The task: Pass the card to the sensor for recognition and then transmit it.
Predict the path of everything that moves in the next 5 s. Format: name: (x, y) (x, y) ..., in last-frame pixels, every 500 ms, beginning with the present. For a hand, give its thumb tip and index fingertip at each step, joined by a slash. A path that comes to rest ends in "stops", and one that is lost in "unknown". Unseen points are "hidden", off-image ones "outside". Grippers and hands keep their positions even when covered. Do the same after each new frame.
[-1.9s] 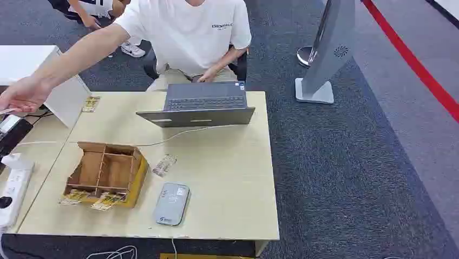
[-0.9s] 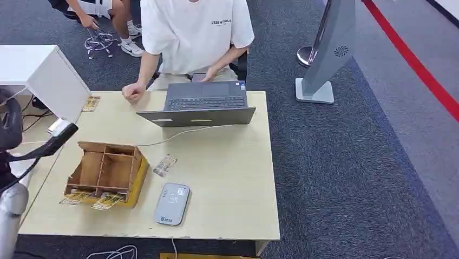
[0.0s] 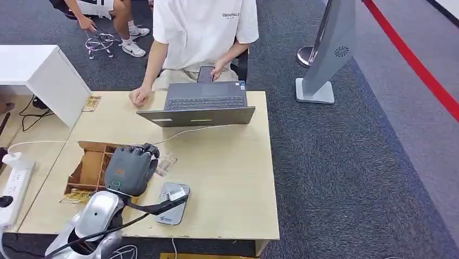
white ID card: (143, 150) (153, 170) (162, 190) (165, 197) (144, 148) (72, 82) (39, 66) (88, 88) (125, 102) (137, 105) (143, 108)
grey robot hand: (156, 155)/(151, 147) (161, 173)/(158, 165) (166, 192)/(166, 184) (161, 192)/(160, 183) (137, 150)/(135, 142) (74, 87)/(70, 78) (49, 79)/(34, 49) (87, 109)/(69, 63) (118, 155)/(105, 107) (133, 209)/(124, 163) (135, 230)/(125, 189)
human hand on the left: (132, 97)/(136, 103) (132, 97)/(137, 103) (133, 97)/(137, 103) (132, 97)/(136, 103) (130, 97)/(133, 103) (87, 65)/(94, 80) (48, 57)/(56, 67) (90, 85)/(95, 88) (127, 98)/(128, 102) (132, 98)/(130, 103) (147, 103)/(138, 108)

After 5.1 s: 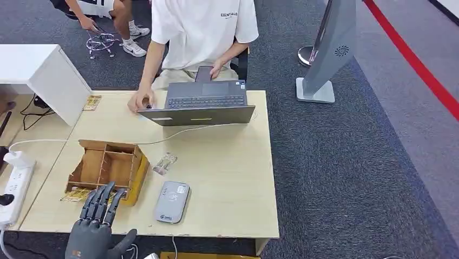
yellow printed card: (107, 200) (107, 200) (107, 200) (107, 200) (107, 200) (107, 200) (107, 200) (109, 194) (120, 189) (134, 162) (127, 114)
grey robot hand: (134, 230)/(123, 190) (122, 228)/(113, 190) (103, 225)/(99, 187) (93, 219)/(87, 183) (93, 214)/(87, 178) (101, 207)/(95, 172) (108, 205)/(103, 170) (105, 198)/(103, 189) (117, 192)/(116, 184) (130, 166)/(130, 157) (124, 119)/(123, 109)
human hand on the left: (151, 104)/(140, 110) (154, 106)/(140, 116) (154, 106)/(140, 117) (154, 106)/(139, 117) (154, 106)/(139, 117) (153, 106)/(139, 117) (154, 106)/(139, 117) (154, 106)/(139, 117) (154, 106)/(139, 117) (148, 98)/(136, 109) (133, 80)/(128, 90)

